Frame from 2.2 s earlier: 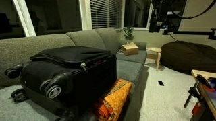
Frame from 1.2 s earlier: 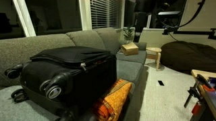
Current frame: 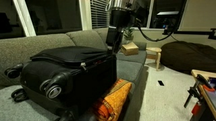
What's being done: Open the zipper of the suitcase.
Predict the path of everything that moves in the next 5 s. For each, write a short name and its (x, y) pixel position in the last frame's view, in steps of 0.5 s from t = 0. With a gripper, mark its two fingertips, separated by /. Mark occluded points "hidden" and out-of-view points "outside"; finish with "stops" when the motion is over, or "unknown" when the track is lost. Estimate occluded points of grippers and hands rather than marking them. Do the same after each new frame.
silver zipper pull: (84, 67) (84, 67) (84, 67) (84, 67) (84, 67) (84, 67) (84, 67) (84, 67) (85, 66) (87, 65) (91, 63)
gripper: (115, 53)/(110, 56) (106, 57)/(97, 61) (101, 62)/(89, 66) (95, 64)/(83, 69) (92, 67)/(81, 72) (89, 70)/(84, 72) (86, 72)/(83, 73) (86, 71)/(83, 72) (88, 70)/(85, 71) (89, 70)/(88, 71) (93, 67)/(92, 68)

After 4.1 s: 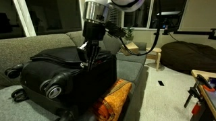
silver zipper pull: (85, 66) (88, 64) (92, 62) (96, 60) (96, 61) stops
gripper: (88, 70)/(86, 71) (90, 69)/(88, 70) (94, 66)/(93, 67) (99, 64)/(97, 65) (109, 59)/(107, 60) (110, 60)/(105, 61) (107, 57)/(98, 60) (105, 60)/(96, 63) (101, 63)/(96, 66) (102, 61)/(97, 65) (99, 63)/(95, 67)

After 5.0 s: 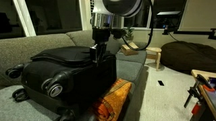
silver zipper pull: (96, 62) (96, 61) (97, 61) (97, 60) (102, 59) (106, 57) (109, 56) (111, 55) stops
gripper: (99, 63)/(95, 67) (97, 65)/(95, 66) (97, 64)/(95, 66) (99, 64)/(97, 65) (103, 62)/(101, 63) (109, 58)/(107, 59) (112, 57)/(110, 58) (114, 57)/(112, 57) (120, 55)/(118, 56) (121, 54)/(119, 56) (129, 50)/(124, 53)

